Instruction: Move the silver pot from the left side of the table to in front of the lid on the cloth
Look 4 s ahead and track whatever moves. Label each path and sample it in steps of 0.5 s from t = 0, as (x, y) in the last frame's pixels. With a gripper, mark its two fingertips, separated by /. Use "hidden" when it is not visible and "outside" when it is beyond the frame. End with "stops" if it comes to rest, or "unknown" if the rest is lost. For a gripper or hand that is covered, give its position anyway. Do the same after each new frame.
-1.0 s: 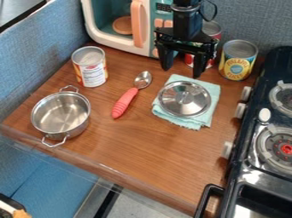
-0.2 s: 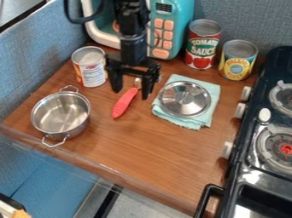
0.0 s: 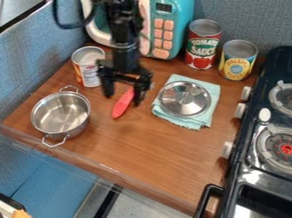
silver pot: (61, 116) (61, 116) (61, 116) (71, 113) (82, 110) (118, 113) (153, 125) (158, 141) (159, 142)
black robot gripper: (109, 97)/(136, 106) (75, 109)/(106, 116) (63, 125)/(95, 130) (83, 121)/(104, 125) (102, 118)/(112, 120) (141, 123)/(148, 126) (175, 138)/(182, 142) (179, 156)/(189, 161) (176, 159)/(192, 166)

